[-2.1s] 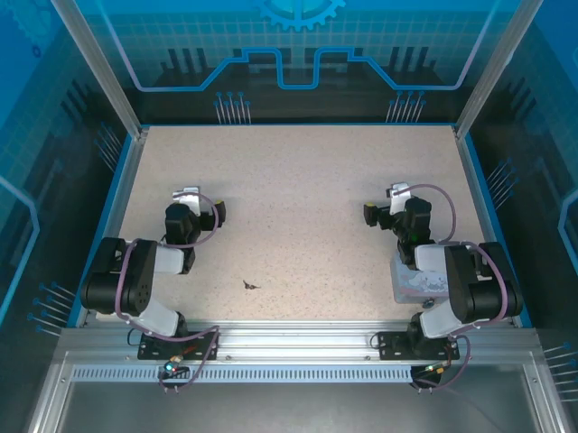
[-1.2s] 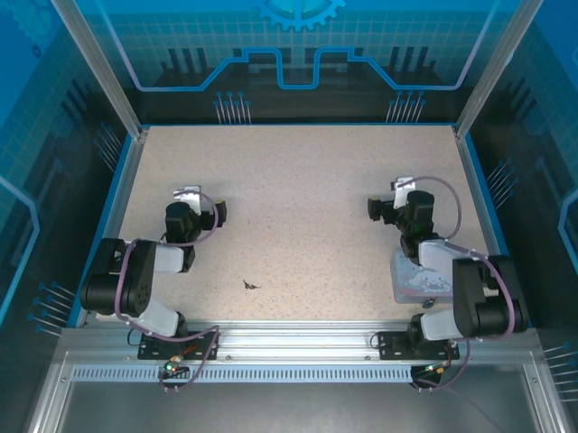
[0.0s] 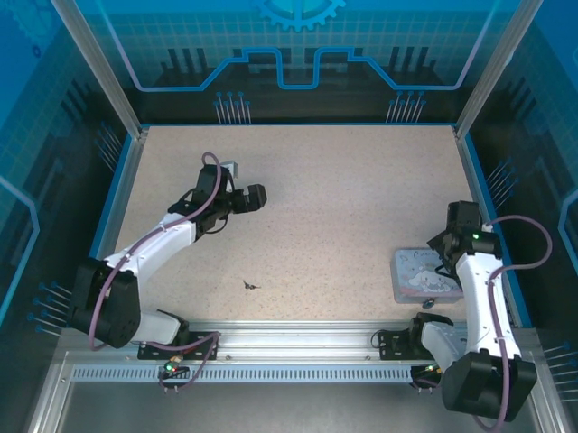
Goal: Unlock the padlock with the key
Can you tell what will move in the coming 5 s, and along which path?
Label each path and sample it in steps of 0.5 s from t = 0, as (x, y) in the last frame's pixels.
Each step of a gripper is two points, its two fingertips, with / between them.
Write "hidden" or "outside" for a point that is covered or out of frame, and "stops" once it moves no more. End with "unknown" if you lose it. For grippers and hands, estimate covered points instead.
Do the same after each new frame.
light blue cartoon tin box: (424, 275) (415, 268) (398, 254) (374, 246) (347, 239) (324, 234) (317, 238) (317, 236) (311, 231) (306, 226) (305, 225)
small metal padlock: (428, 303) (420, 294) (404, 278) (381, 268) (356, 259) (333, 254) (322, 261) (322, 259) (314, 254) (305, 250) (303, 249)
robot's left gripper: (232, 198)/(260, 194) (235, 194)/(263, 189) (236, 191)/(264, 186) (240, 194)/(268, 189) (251, 210)/(277, 202) (265, 225)/(290, 215) (274, 231)/(298, 220) (283, 226)/(305, 213) (278, 211)/(296, 194) (275, 215)/(293, 198) (272, 214)/(290, 197)
robot's right gripper: (443, 249)/(467, 279) (431, 250)/(451, 279) (408, 231)/(430, 257) (325, 195)/(352, 214) (341, 189)/(365, 208) (328, 213)/(353, 229) (326, 219)/(350, 236) (326, 216)/(347, 235) (317, 213)/(337, 234) (314, 210)/(334, 231) (329, 194)/(351, 214)

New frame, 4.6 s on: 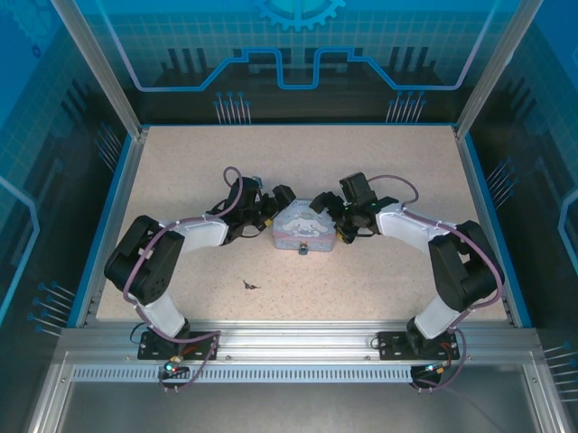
small keys on a ring: (251, 286) (251, 286) (251, 286) (251, 286) hidden hidden hidden hidden hidden (262, 258) (275, 239)
robot's left gripper: (275, 215)/(293, 198) (268, 210)/(286, 193) (228, 202)/(250, 184) (190, 214)/(209, 190) (180, 218)/(195, 192) (180, 219)/(193, 192) (181, 218)/(193, 191) (181, 219)/(193, 192) (186, 225)/(197, 198) (218, 233)/(232, 209) (248, 240)/(259, 219)
robot's right gripper: (314, 210)/(334, 231) (333, 190)/(356, 208) (289, 221)/(311, 216) (251, 286)/(264, 270) (246, 291)/(252, 278) (247, 293)/(252, 282) (248, 291)/(252, 284) (250, 287)/(250, 287) (257, 278)/(257, 278) (270, 258)/(270, 257) (284, 240)/(284, 240)

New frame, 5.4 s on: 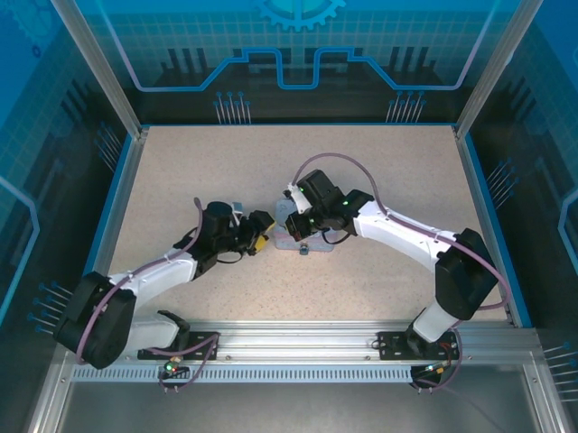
small keys on a ring: (286, 229) (287, 228) (289, 229) (289, 229) (290, 230) (294, 223) (306, 204) (309, 191) (310, 188) (311, 187) (317, 193)
robot's left gripper: (267, 237)/(275, 223) (282, 226)/(286, 217) (283, 224)/(286, 218) (285, 226)/(288, 220) (286, 223)/(287, 222) (291, 214)/(291, 214) (304, 194)/(304, 194) (308, 183)/(308, 183) (309, 180)/(309, 180) (310, 177)/(310, 177) (298, 187)/(307, 177)
robot's right gripper: (290, 228)/(290, 228) (291, 228)/(291, 228) (293, 230)/(293, 229) (292, 228)/(292, 228) (293, 230)/(294, 230) (306, 218)/(321, 217) (314, 199)/(322, 203) (311, 192)/(316, 196) (310, 191)/(313, 193) (311, 192)/(311, 192) (321, 197)/(321, 197)

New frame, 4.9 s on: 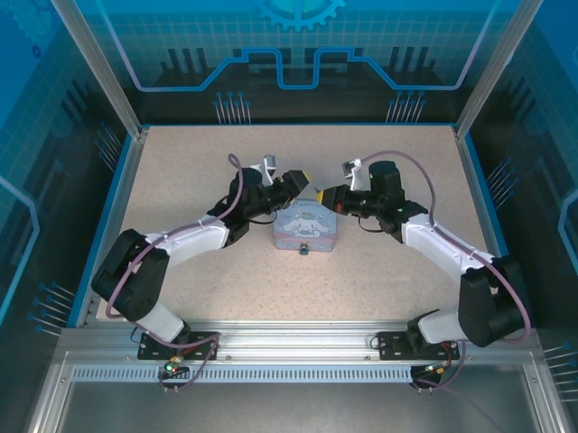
small keys on a ring: (317, 191) (315, 196) (313, 193) (310, 195) (309, 195) (310, 198) (308, 191) (301, 181) (297, 168) stops
robot's left gripper: (301, 187)/(309, 178) (296, 190)/(307, 176) (297, 200)/(308, 184) (305, 197)/(313, 183) (309, 192)/(313, 186) (312, 192)/(313, 192) (310, 186)/(310, 186) (298, 172)/(298, 172) (293, 156)/(293, 156) stops
robot's right gripper: (318, 198)/(318, 198) (317, 203)/(317, 203) (317, 198)/(317, 198) (312, 203)/(312, 202) (312, 202)/(312, 202) (311, 203)/(316, 200) (330, 192)/(359, 189) (336, 181)/(353, 191) (321, 164)/(326, 174) (307, 158)/(310, 166) (300, 162)/(302, 167)

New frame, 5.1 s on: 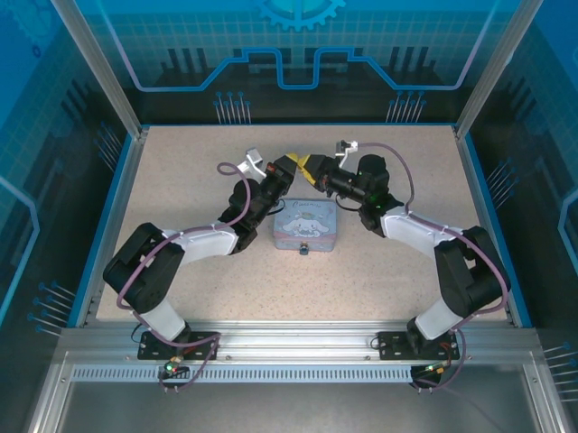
small keys on a ring: (299, 166) (298, 167) (298, 167) (302, 174) (306, 181) (310, 188) (319, 200) (324, 209) (326, 219) (323, 219) (318, 213)
robot's left gripper: (295, 157)/(295, 157) (295, 157)/(295, 156) (295, 157)/(295, 157) (294, 156)/(294, 156) (276, 173)/(279, 164) (251, 189)/(274, 178) (243, 223)/(270, 217) (261, 250)/(287, 250) (282, 255)/(308, 256) (292, 250)/(317, 252) (295, 241)/(320, 244)
robot's right gripper: (299, 162)/(301, 166) (299, 165)/(300, 169) (299, 166)/(299, 168) (299, 167)/(299, 167) (305, 180)/(305, 181) (313, 188)/(313, 188) (321, 201)/(321, 201) (326, 206)/(326, 206) (329, 217)/(330, 217) (325, 224)/(325, 224) (319, 211)/(319, 211)

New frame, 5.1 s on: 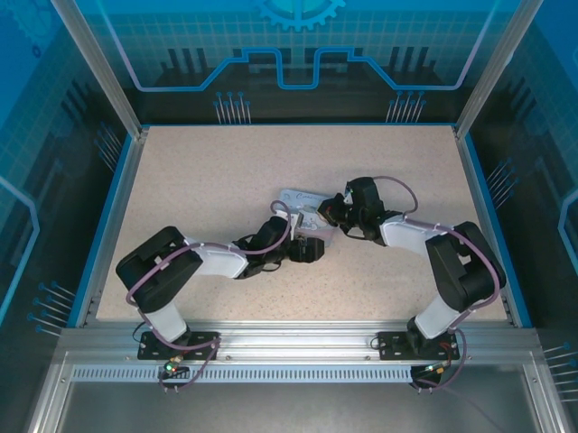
light blue cartoon tin box: (306, 218) (309, 216) (314, 214) (315, 214) stops
small keys on a ring: (317, 212) (318, 209) (318, 209) (319, 209) (327, 201) (336, 191) (340, 184) (343, 175) (343, 175) (341, 178) (340, 180)
robot's left gripper: (297, 241)/(321, 245) (300, 241)/(324, 245) (308, 238)/(330, 240) (307, 241)/(329, 243) (300, 238)/(323, 238) (301, 234)/(325, 235) (300, 238)/(324, 238) (303, 237)/(328, 236) (305, 237)/(329, 237) (307, 237)/(331, 237) (311, 234)/(334, 234)
robot's right gripper: (318, 210)/(318, 210) (320, 207)/(320, 208) (320, 207)/(321, 207) (321, 207)/(321, 207) (330, 201)/(330, 201) (340, 191)/(340, 191) (344, 186)/(344, 186) (347, 177)/(347, 177) (343, 170)/(343, 170) (341, 175)/(341, 175) (343, 182)/(343, 182)

